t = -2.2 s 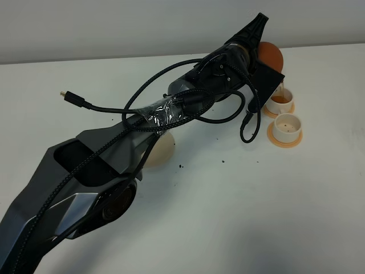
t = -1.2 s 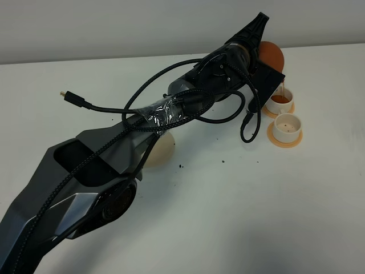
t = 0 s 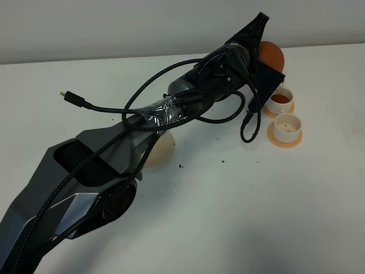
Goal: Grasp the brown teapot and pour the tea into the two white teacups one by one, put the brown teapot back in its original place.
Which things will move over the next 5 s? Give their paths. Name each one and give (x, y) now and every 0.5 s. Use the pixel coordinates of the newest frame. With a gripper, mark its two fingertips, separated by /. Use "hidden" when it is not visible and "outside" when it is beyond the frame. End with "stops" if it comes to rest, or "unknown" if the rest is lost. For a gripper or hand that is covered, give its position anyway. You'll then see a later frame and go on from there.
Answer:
brown teapot: (265, 61) (265, 61) (266, 60) (267, 60) (269, 59) (269, 58) (269, 58) (270, 56) (267, 58) (262, 73) (247, 74)
black gripper: (245, 50)/(249, 56) (246, 49)/(250, 55) (246, 48)/(250, 54) (247, 47)/(251, 53) (249, 46)/(253, 52) (250, 44)/(254, 50) (250, 44)/(254, 50) (249, 45)/(253, 51) (245, 52)/(249, 57) (235, 73)/(240, 79) (220, 80)/(225, 85)

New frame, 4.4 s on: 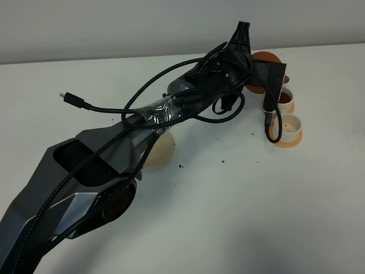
brown teapot: (263, 73) (248, 74) (242, 86) (240, 99) (237, 104) (239, 95) (243, 98) (224, 116) (216, 121) (239, 115) (242, 112)
black gripper: (237, 73)/(241, 78) (222, 79)/(227, 84) (215, 93)/(220, 98) (212, 106)/(217, 111) (210, 111)/(216, 116) (210, 102)/(215, 108) (213, 104)/(218, 110) (193, 118)/(197, 125) (187, 120)/(190, 127) (211, 114)/(214, 120) (214, 109)/(217, 116)

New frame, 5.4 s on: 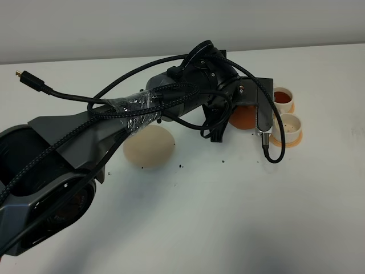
brown teapot: (245, 109) (253, 108) (255, 103) (262, 98) (265, 92) (268, 91) (270, 92) (271, 92) (271, 91) (271, 90) (272, 88)
black gripper: (217, 104)/(220, 111) (226, 100)/(228, 106) (229, 91)/(231, 98) (237, 84)/(240, 91) (244, 74)/(247, 80) (248, 72)/(252, 77) (251, 70)/(255, 75) (253, 69)/(257, 74) (253, 68)/(257, 73) (255, 66)/(259, 70) (256, 63)/(260, 68)

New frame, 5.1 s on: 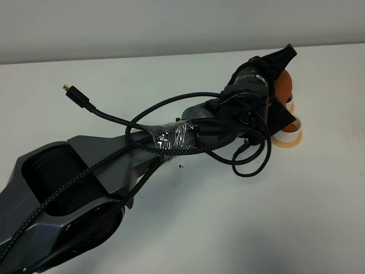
brown teapot: (272, 87) (274, 85) (275, 82) (276, 80) (278, 77) (279, 76) (281, 75) (274, 77) (257, 82) (241, 103) (237, 108)
black gripper: (256, 63)/(261, 67) (258, 60)/(262, 65) (259, 57)/(264, 62) (260, 54)/(265, 58) (262, 51)/(267, 56) (264, 50)/(269, 54) (264, 49)/(269, 53) (255, 55)/(260, 60) (234, 70)/(238, 75) (213, 103)/(217, 109) (208, 117)/(213, 123)

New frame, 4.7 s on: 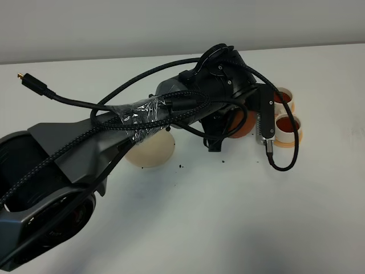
brown teapot: (235, 116) (238, 102) (185, 84) (148, 116) (141, 131) (144, 134) (144, 137) (144, 140) stops
black gripper: (206, 122)/(210, 128) (209, 112)/(215, 118) (161, 97)/(167, 102) (128, 131)/(135, 134) (123, 148)/(130, 152) (125, 151)/(134, 155) (122, 152)/(135, 159) (107, 162)/(125, 172) (42, 206)/(68, 219) outside outside

